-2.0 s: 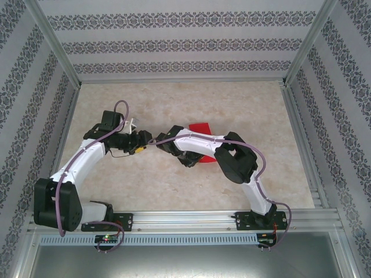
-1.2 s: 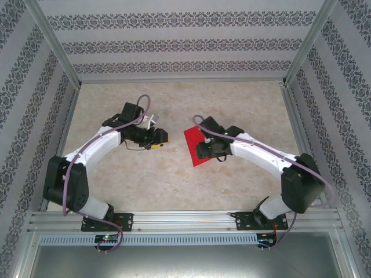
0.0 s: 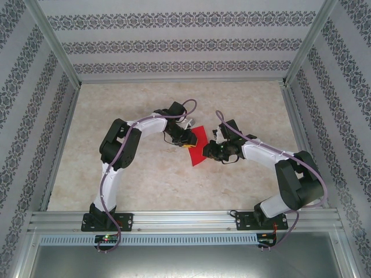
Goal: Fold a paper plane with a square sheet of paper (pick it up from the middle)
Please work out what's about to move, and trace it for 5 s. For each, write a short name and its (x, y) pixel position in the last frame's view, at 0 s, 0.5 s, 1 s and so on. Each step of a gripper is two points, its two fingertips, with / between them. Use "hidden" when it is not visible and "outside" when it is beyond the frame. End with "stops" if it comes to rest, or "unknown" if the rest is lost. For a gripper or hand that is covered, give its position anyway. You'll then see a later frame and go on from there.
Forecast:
robot's left gripper: (192, 146)/(196, 146) (192, 147)/(196, 147) (192, 147)/(195, 147) (193, 148)/(196, 147) (190, 138)/(194, 137) (188, 141)/(191, 140) (187, 141)/(190, 141) (187, 141)/(190, 141) (187, 141)/(191, 141) (184, 139)/(189, 138) (187, 145)/(189, 145)
robot's right gripper: (203, 155)/(206, 156) (203, 155)/(205, 156) (198, 153)/(199, 153) (195, 151)/(195, 152) (195, 153)/(195, 153) (192, 152)/(193, 152) stops

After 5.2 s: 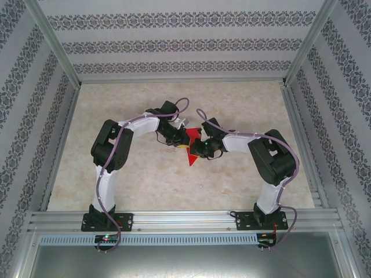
red paper sheet: (195, 145) (196, 145) (197, 145) (198, 145) (198, 145) (199, 145) (201, 145) stops
robot's left gripper: (188, 147)/(190, 146) (190, 149)/(191, 149) (189, 150)/(191, 150) (191, 152)/(192, 152) (191, 152)/(192, 152) (191, 151)/(193, 151) (193, 152)/(195, 152) stops
robot's right gripper: (190, 153)/(192, 154) (193, 154)/(194, 155) (193, 154)/(194, 154) (194, 154)/(195, 154) (202, 141)/(204, 142) (202, 139)/(204, 141) (206, 145)/(208, 146) (206, 146)/(208, 146) (208, 143)/(211, 144) (205, 150)/(206, 151) (206, 152)/(207, 153)

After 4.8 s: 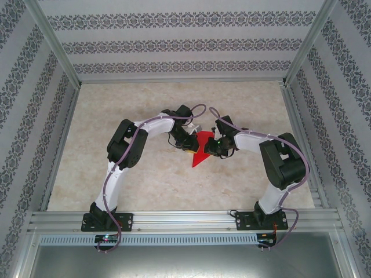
robot's right gripper: (206, 152)/(207, 153) (206, 152)/(208, 153) (210, 152)/(212, 152) (211, 149)/(212, 149) (202, 155)/(203, 155) (208, 157)/(208, 158) (200, 158)/(200, 158) (196, 159)/(196, 159) (193, 162)/(193, 162) (190, 166)/(190, 166) (193, 163)/(193, 163)

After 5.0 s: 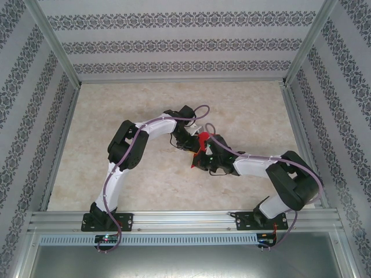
robot's right gripper: (193, 164)/(193, 164) (200, 159)/(200, 159) (208, 154)/(208, 154) (208, 151)/(208, 151) (219, 150)/(219, 150) (208, 153)/(208, 153) (217, 151)/(218, 152) (212, 150)/(215, 152) (212, 151)/(215, 153) (210, 149)/(213, 152) (211, 151)/(216, 154)

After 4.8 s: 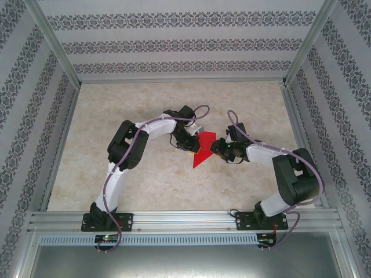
robot's right gripper: (211, 150)/(215, 153) (210, 150)/(214, 153) (207, 148)/(210, 151) (208, 152)/(209, 152) (206, 151)/(206, 151) (202, 147)/(202, 147) (202, 149)/(202, 150) stops

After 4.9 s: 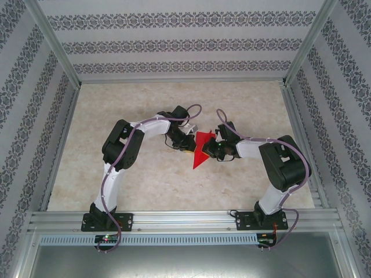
robot's left gripper: (193, 152)/(194, 152) (193, 152)/(194, 152) (194, 149)/(195, 148) (194, 152)/(196, 151) (194, 152)/(196, 152) (195, 152)/(196, 152) (195, 152)/(195, 152) (195, 152)/(195, 152) (194, 151)/(196, 151) (189, 147)/(193, 147) (189, 132)/(193, 131)
robot's right gripper: (202, 151)/(203, 151) (202, 152)/(203, 152) (202, 152)/(203, 152) (202, 152)/(203, 152) (202, 151)/(203, 152) (200, 148)/(200, 149) (199, 149)/(199, 149) (199, 148)/(199, 148) stops

